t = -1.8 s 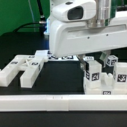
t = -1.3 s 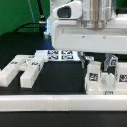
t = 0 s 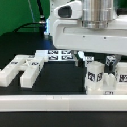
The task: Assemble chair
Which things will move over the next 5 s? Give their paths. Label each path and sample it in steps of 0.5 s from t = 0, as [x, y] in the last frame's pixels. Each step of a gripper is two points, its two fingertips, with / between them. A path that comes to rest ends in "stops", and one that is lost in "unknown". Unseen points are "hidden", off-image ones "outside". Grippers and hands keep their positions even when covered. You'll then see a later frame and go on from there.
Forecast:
gripper: [83, 66]/[109, 70] [81, 70]/[108, 68] [82, 71]/[105, 66] [89, 70]/[98, 67] [88, 70]/[99, 68] [89, 68]/[101, 69] [92, 68]/[101, 71] [86, 66]/[108, 73] [83, 69]/[110, 70] [83, 72]/[107, 68] [83, 74]/[104, 67]

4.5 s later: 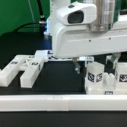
gripper: [83, 72]/[107, 68] [83, 74]/[104, 67] [89, 72]/[98, 69] [89, 71]/[100, 70] [90, 70]/[102, 72] [87, 69]/[105, 73] [83, 70]/[110, 71] [83, 74]/[107, 70] [84, 75]/[104, 69] [88, 75]/[98, 70] [88, 74]/[97, 71]

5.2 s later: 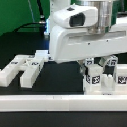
white chair leg: [94, 78] [95, 79] [91, 77] [89, 77] [90, 77] [90, 77] [90, 77] [90, 77] [90, 77] [89, 78] [89, 62]
white chair seat: [106, 86] [108, 86] [105, 85] [103, 85] [104, 85] [104, 85] [104, 85] [104, 85] [104, 85] [103, 85] [102, 71]
gripper: [87, 74]/[97, 72] [88, 73]/[100, 73] [86, 71]/[98, 73] [84, 70]/[96, 72] [78, 61]/[104, 64] [77, 62]/[103, 65] [76, 75]/[101, 77] [75, 80]/[99, 83] [77, 82]/[95, 84] [80, 82]/[92, 84] [80, 68]/[92, 69]

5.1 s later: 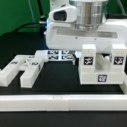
white chair leg: [89, 59] [80, 62] [70, 64] [65, 69] [63, 74] stops
white chair seat: [102, 68] [94, 65] [84, 63] [78, 61] [76, 62] stops
gripper: [79, 65]/[91, 66] [73, 62]/[85, 64] [64, 55]/[76, 57] [60, 56]/[70, 58] [59, 54]/[71, 56] [55, 54]/[75, 58] [51, 56]/[71, 60] [49, 55]/[71, 58] [51, 61]/[74, 63] [35, 62]/[58, 62] [33, 67]/[57, 67]

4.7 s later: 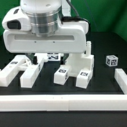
white chair backrest: [23, 68] [23, 68] [23, 68] [23, 68] [23, 68] [23, 68] [23, 67] [25, 63] [28, 38] [31, 38] [47, 33]
gripper: [37, 63]/[60, 63] [25, 67]/[49, 68] [24, 67]/[47, 68] [20, 71]/[42, 73] [18, 77]/[40, 78] [21, 78]/[37, 79] [26, 78]/[35, 79] [30, 71]/[40, 71] [33, 46]/[44, 46] [34, 47]/[44, 47] [44, 42]/[53, 43]

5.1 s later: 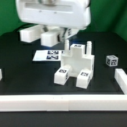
white chair backrest: [51, 32] [61, 30] [68, 31] [75, 32] [78, 33] [79, 35] [79, 36] [79, 36] [79, 36] [79, 36] [79, 37]
gripper: [49, 40]/[58, 41] [61, 37]/[70, 38] [71, 36]/[81, 37] [77, 37]/[87, 38] [82, 40]/[92, 40] [84, 42]/[94, 43] [84, 42]/[94, 43] [84, 42]/[94, 42] [84, 42]/[95, 43] [84, 43]/[94, 43] [83, 43]/[94, 43]

